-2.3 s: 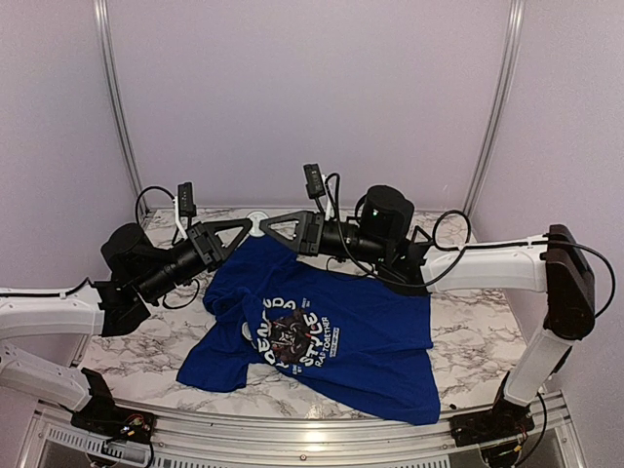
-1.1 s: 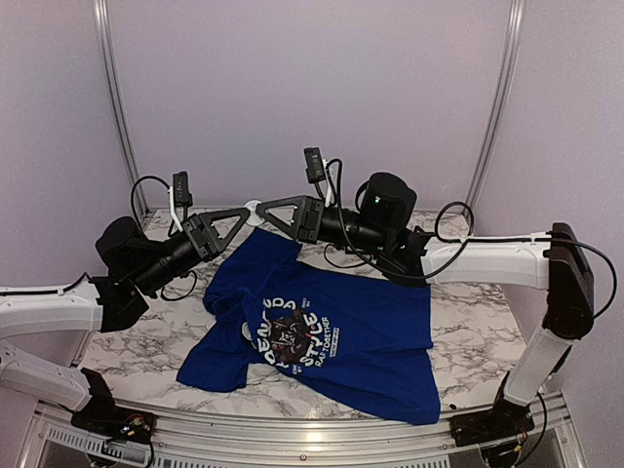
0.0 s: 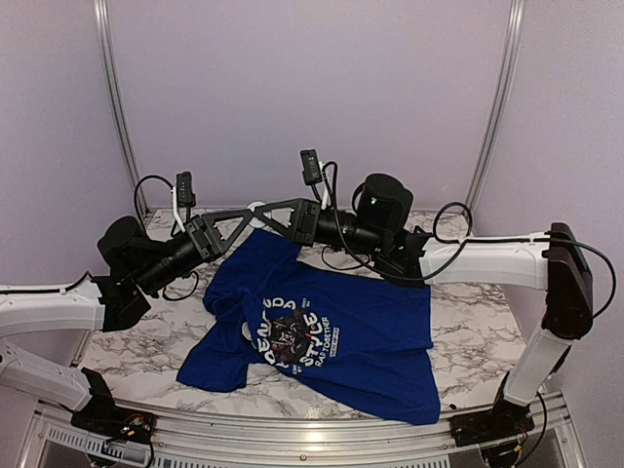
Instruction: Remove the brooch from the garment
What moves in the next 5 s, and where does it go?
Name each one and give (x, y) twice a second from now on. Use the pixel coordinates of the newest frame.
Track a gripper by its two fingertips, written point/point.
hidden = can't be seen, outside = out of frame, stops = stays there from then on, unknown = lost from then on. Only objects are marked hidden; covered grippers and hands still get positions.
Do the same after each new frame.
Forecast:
round brooch with white back: (256, 214) (260, 214) (263, 215) (266, 217) (265, 213) (267, 211) stops
left gripper: (253, 212)/(251, 213) (256, 212)/(254, 213) (259, 213)/(257, 214) (262, 215)/(260, 216) (261, 211)/(259, 212) (263, 209)/(261, 210) stops
right gripper: (253, 210)/(255, 210) (257, 210)/(259, 210) (259, 210)/(261, 210) (264, 212)/(266, 212) (268, 210)/(271, 209) (266, 217)/(270, 215) (264, 219)/(269, 217) (264, 218)/(268, 216) (265, 215)/(269, 214) (266, 213)/(270, 212) (269, 211)/(271, 211)

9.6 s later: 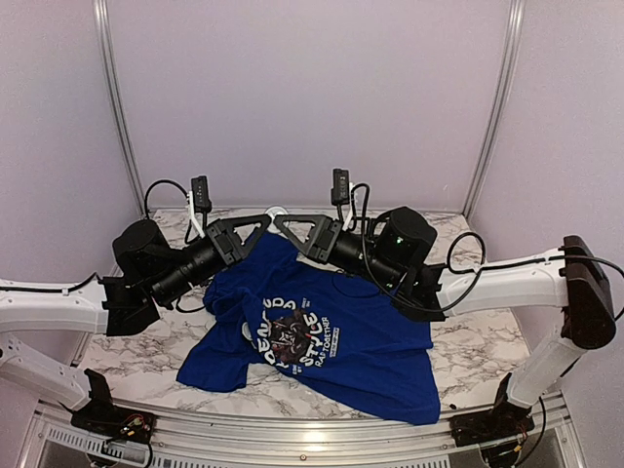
round brooch with white back: (276, 219) (275, 220) (274, 221) (269, 217) (267, 211) (275, 205) (283, 196) (283, 192) stops
left gripper: (271, 217)/(269, 218) (271, 218)/(269, 219) (269, 219)/(268, 220) (264, 215)/(262, 216) (261, 209)/(260, 210) (269, 202)/(267, 203) (276, 193)/(274, 194) (276, 189)/(275, 190) stops
right gripper: (273, 218)/(275, 218) (275, 219)/(276, 219) (279, 215)/(281, 215) (291, 199)/(298, 196) (283, 209)/(296, 200) (279, 210)/(290, 193) (276, 203)/(289, 184) (275, 200)/(289, 184) (275, 197)/(289, 184) stops

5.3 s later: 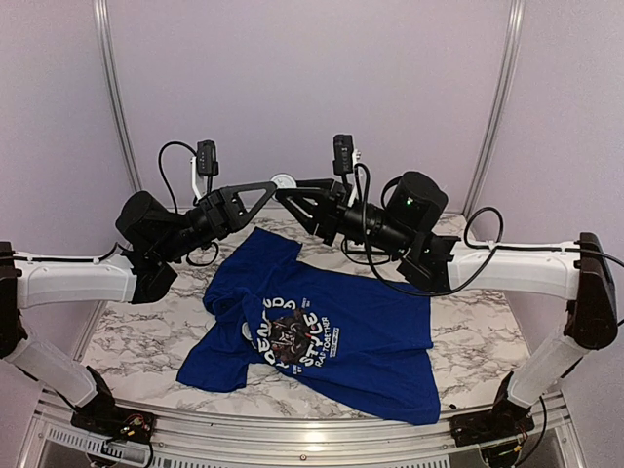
right gripper: (276, 193)/(287, 183) (278, 190)/(286, 183) (277, 189)/(284, 183) (275, 187)/(282, 183) (273, 186)/(280, 183) (272, 184)/(278, 181) stops

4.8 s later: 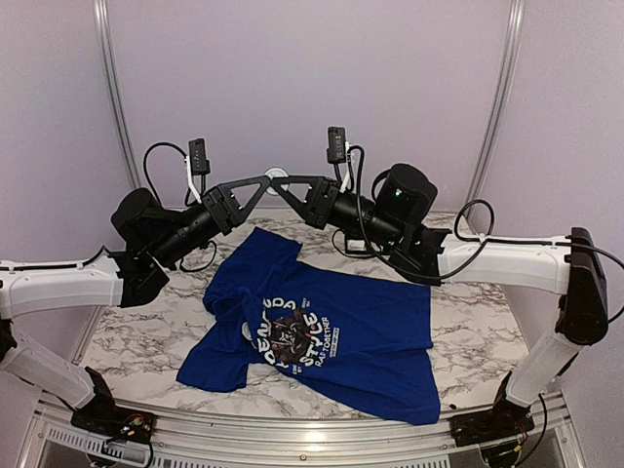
round brooch with white back: (276, 181) (276, 180) (276, 183) (275, 187) (273, 193) (271, 199) (269, 201) (265, 192) (274, 193) (284, 211) (288, 223)
left gripper: (270, 178)/(268, 179) (270, 177)/(268, 178) (270, 180)/(268, 181) (269, 184)/(267, 185) (267, 191)/(265, 192) (266, 197)/(264, 198) (264, 199)/(262, 200) (262, 192)/(259, 191) (273, 196)/(270, 193) (285, 215)/(281, 212) (290, 228)/(286, 225)
right gripper: (271, 181)/(275, 179) (270, 180)/(275, 179) (271, 183)/(275, 182) (270, 185)/(274, 185) (277, 183)/(280, 181) (285, 178)/(288, 175) (295, 166)/(299, 162) (315, 160)/(319, 156) (316, 185)/(310, 170) (302, 205)/(297, 193) (292, 214)/(291, 209)

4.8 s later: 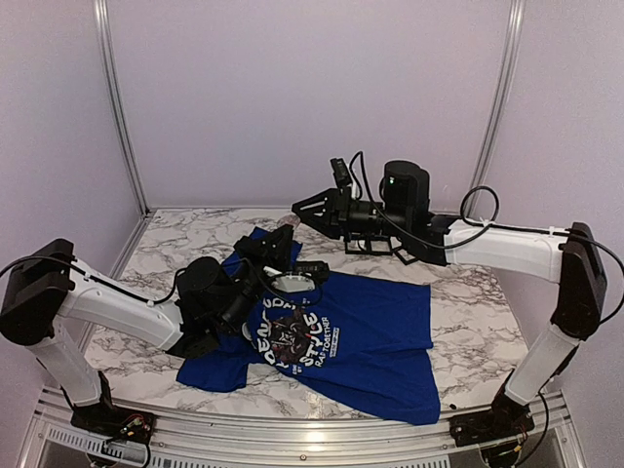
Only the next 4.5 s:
round brooch with white back: (289, 223) (286, 222) (285, 221) (289, 219) (297, 217) (322, 224) (346, 232) (361, 236) (360, 237) (358, 240)
left gripper: (291, 228)/(287, 225) (290, 229)/(286, 226) (290, 231)/(283, 224) (290, 238)/(271, 214) (285, 239)/(255, 205) (274, 232)/(243, 205) (265, 226)/(233, 206) (260, 224)/(227, 209) stops
right gripper: (293, 213)/(292, 207) (291, 216)/(290, 212) (290, 218)/(290, 215) (294, 215)/(294, 213) (302, 213)/(302, 210) (326, 220)/(326, 218) (351, 229)/(351, 227) (366, 233)/(366, 232) (364, 234)/(364, 232) (362, 238)/(362, 237)

